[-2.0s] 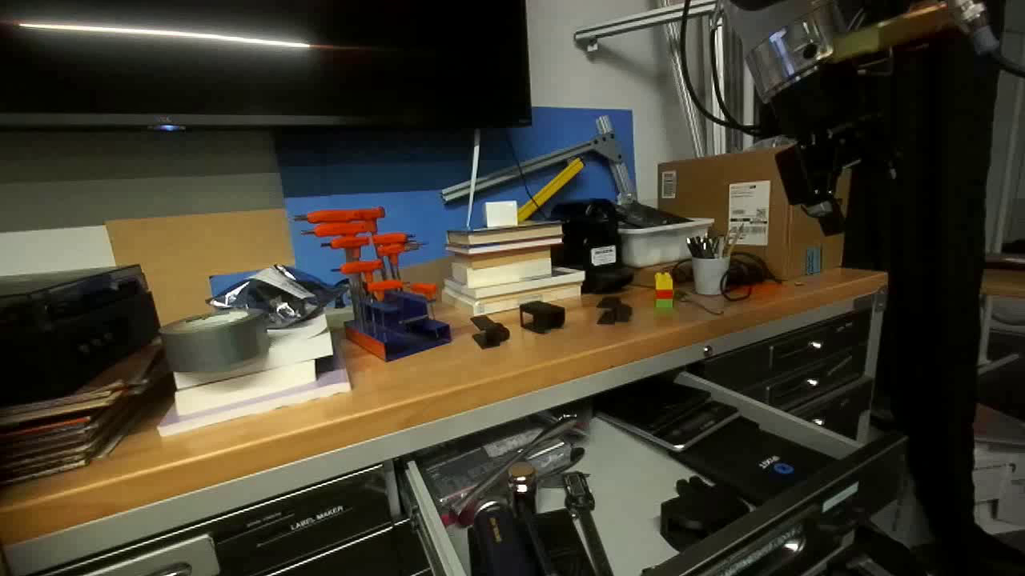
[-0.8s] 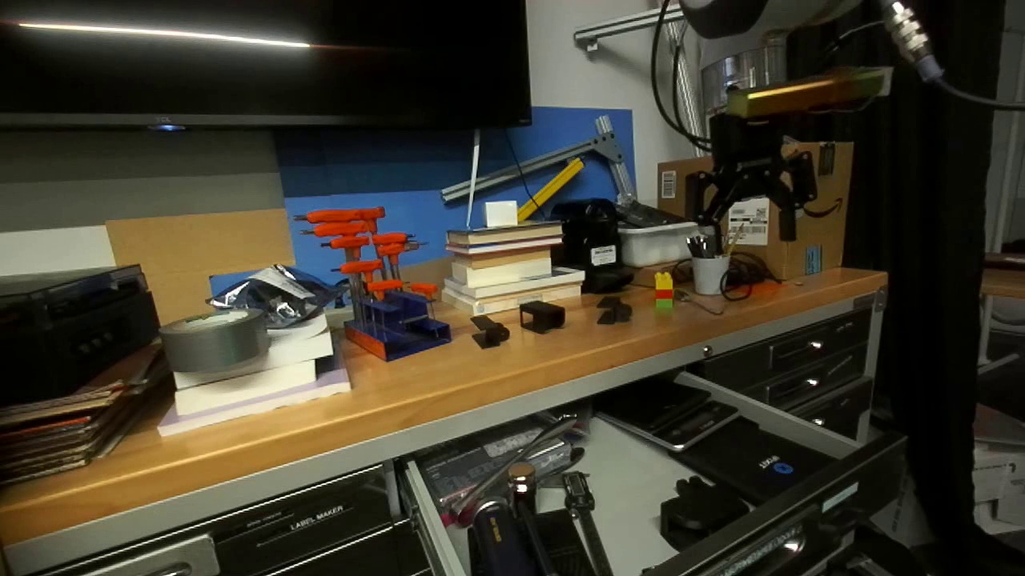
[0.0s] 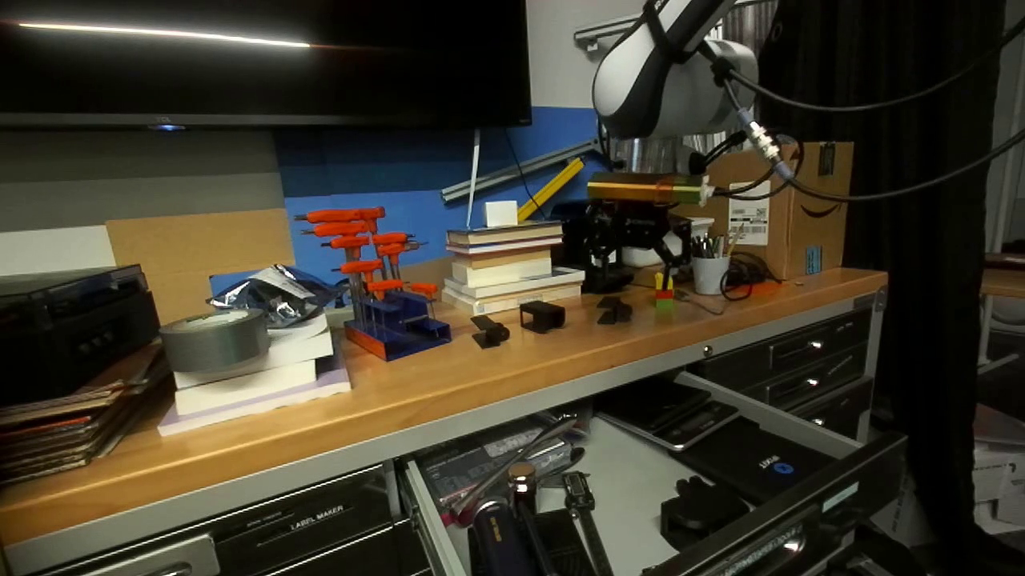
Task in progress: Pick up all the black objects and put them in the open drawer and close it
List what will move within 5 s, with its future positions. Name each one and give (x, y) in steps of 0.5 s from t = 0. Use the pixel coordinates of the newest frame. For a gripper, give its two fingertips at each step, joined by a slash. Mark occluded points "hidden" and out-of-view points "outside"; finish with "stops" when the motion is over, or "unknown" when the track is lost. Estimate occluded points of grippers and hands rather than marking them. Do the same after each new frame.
black plastic clip: (615, 310) (615, 310) (615, 310) (615, 310) (615, 310) (614, 310) (606, 310) (608, 312) (621, 318) (626, 324) (639, 402)
gripper: (664, 289)/(608, 282) (631, 298)/(585, 288) (628, 299)/(585, 290) (628, 302)/(586, 294) (629, 308)/(587, 300) (625, 313)/(583, 307) (614, 319)/(582, 315) (614, 320)/(597, 319) (630, 326)/(611, 327) (632, 331)/(612, 332) (645, 406)/(622, 409)

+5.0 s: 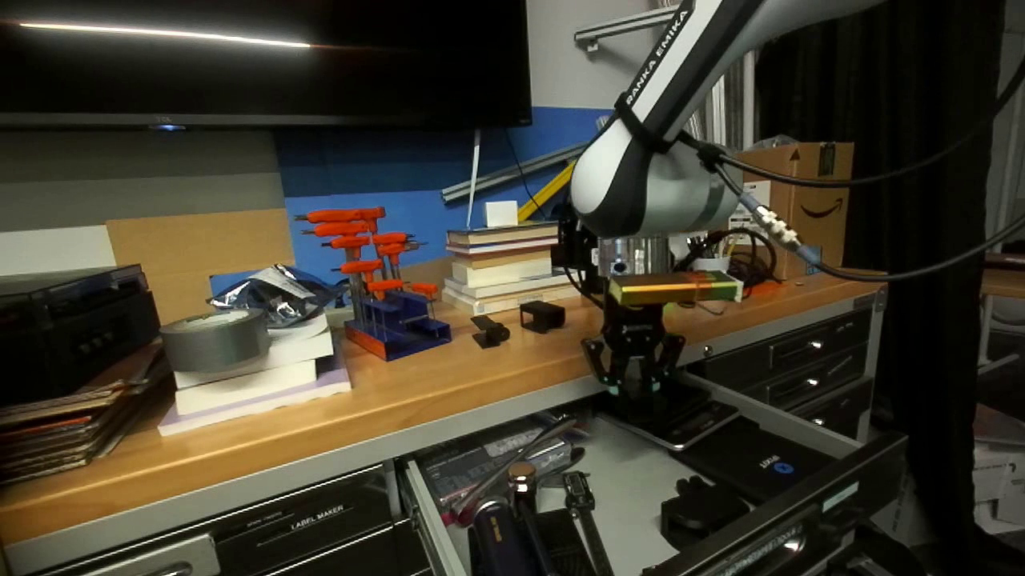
black plastic clip: (639, 402) (631, 448) (627, 451) stops
gripper: (645, 406)/(622, 409) (639, 447)/(616, 451) (630, 455)/(607, 458) (622, 440)/(601, 443) (624, 441)/(603, 443) (638, 435)/(595, 441) (654, 392)/(599, 400) (630, 312)/(576, 320) (591, 288)/(546, 297) (577, 296)/(541, 307) (571, 306)/(538, 317)

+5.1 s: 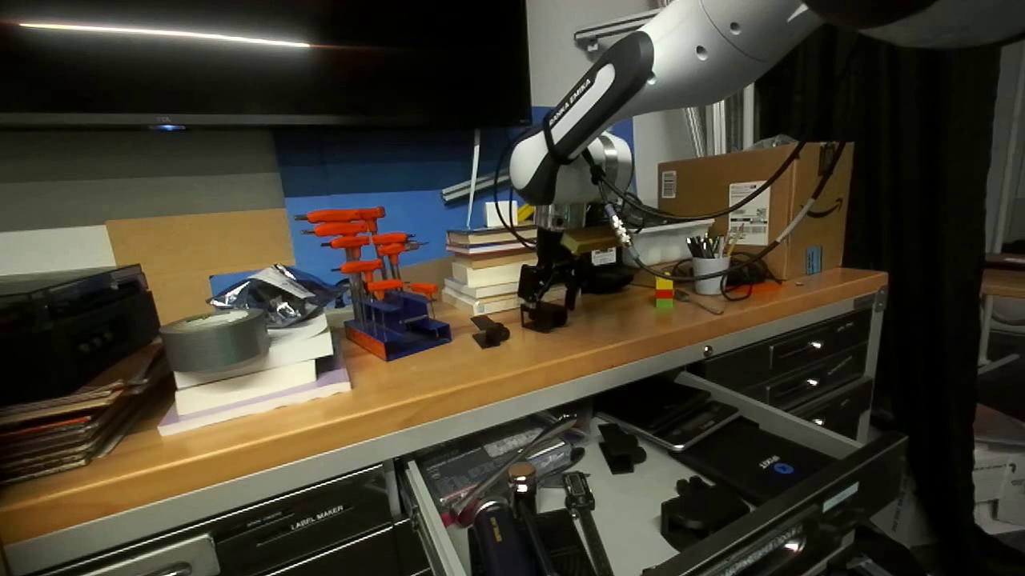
black rectangular frame: (543, 317) (546, 315) (553, 318) (578, 318) (614, 342) (645, 385) (664, 420) (672, 443) (668, 454) stops
gripper: (570, 310)/(537, 320) (563, 322)/(541, 329) (568, 326)/(550, 331) (593, 327)/(572, 332) (636, 352)/(610, 358) (660, 400)/(631, 407) (676, 430)/(645, 436) (683, 455)/(652, 459) (680, 469)/(647, 470) stops

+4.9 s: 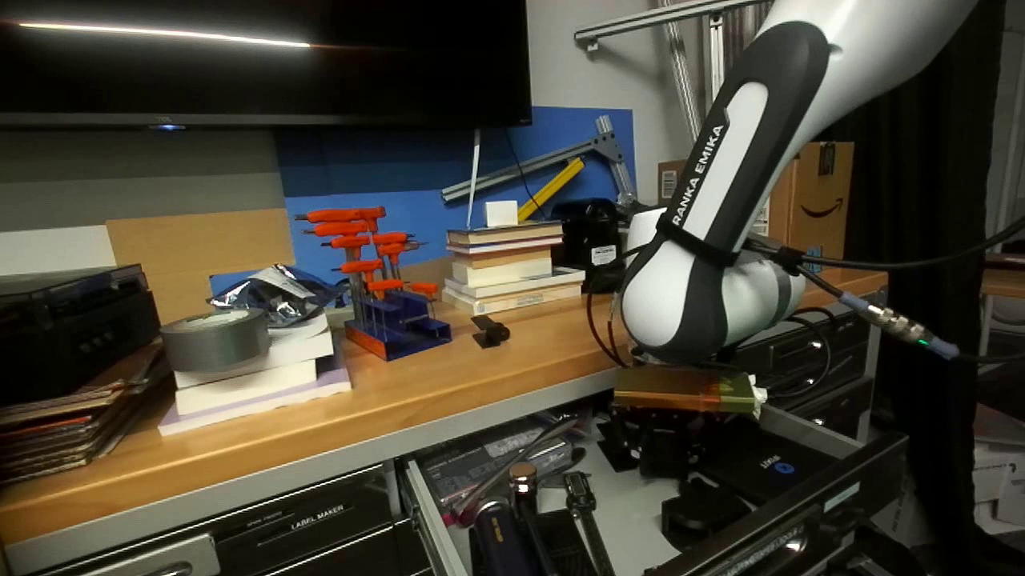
gripper: (680, 475)/(645, 472) (693, 464)/(628, 459) (659, 400)/(595, 399) (606, 317)/(548, 323) (549, 306)/(500, 312) (515, 315)/(472, 320) (507, 323)/(466, 328) (504, 330)/(464, 335) (499, 337)/(461, 342) (486, 342)/(470, 344) (501, 346)/(494, 348)

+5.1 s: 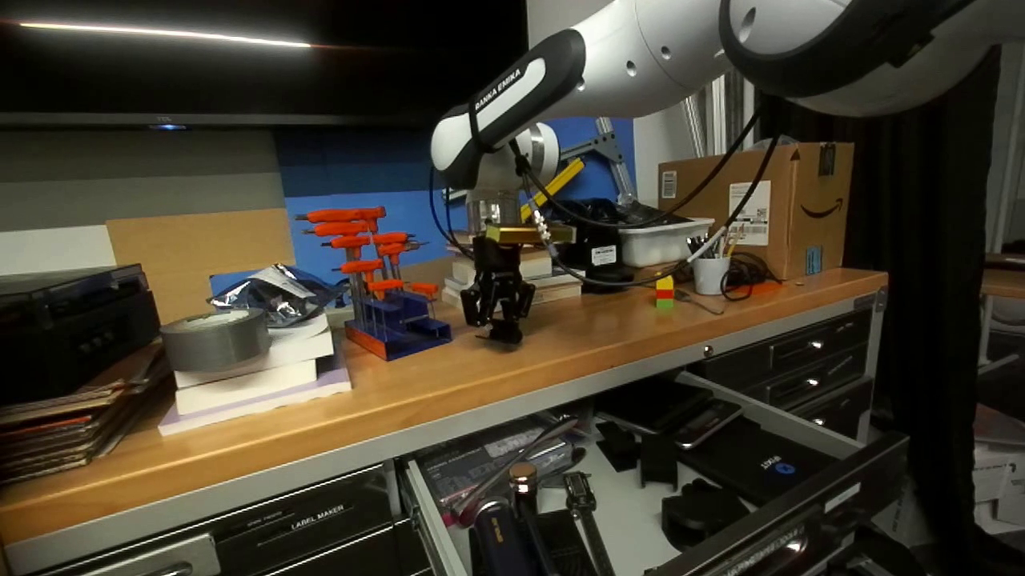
black plastic clip: (501, 331) (545, 312) (580, 326) (608, 387) (633, 458) (637, 483) (632, 501) stops
gripper: (510, 344)/(503, 345) (554, 324)/(546, 326) (591, 335)/(582, 336) (615, 401)/(606, 403) (640, 461)/(630, 463) (642, 480)/(631, 483) (637, 497)/(627, 499) (639, 495)/(605, 502) (650, 447)/(585, 461) (697, 375)/(626, 391) (791, 413)/(709, 422)

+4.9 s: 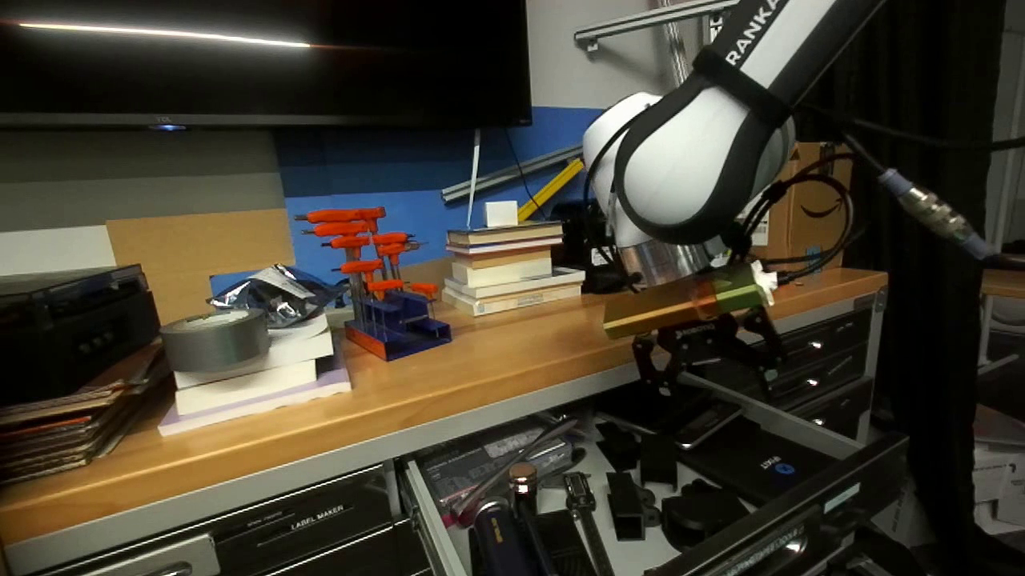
black plastic clip: (620, 446) (620, 446) (620, 446) (614, 442) (593, 427) hidden hidden hidden hidden hidden hidden
black rectangular frame: (658, 461) (658, 461) (658, 461) (652, 456) (626, 438) hidden hidden hidden hidden hidden hidden
black plastic clip: (631, 506) (631, 506) (631, 506) (624, 499) (599, 478) (550, 452) (533, 443) stops
black metal drawer: (649, 488) (649, 488) (649, 488) (641, 484) (615, 469) (571, 446) (554, 437) stops
gripper: (764, 396)/(685, 407) (856, 460)/(765, 458) (877, 526)/(784, 500) (814, 519)/(740, 478) (770, 489)/(705, 449) (688, 451)/(633, 417) (700, 405)/(644, 381) (785, 358)/(720, 350) (838, 358)/(762, 370) (863, 407)/(783, 428) (851, 464)/(772, 484)

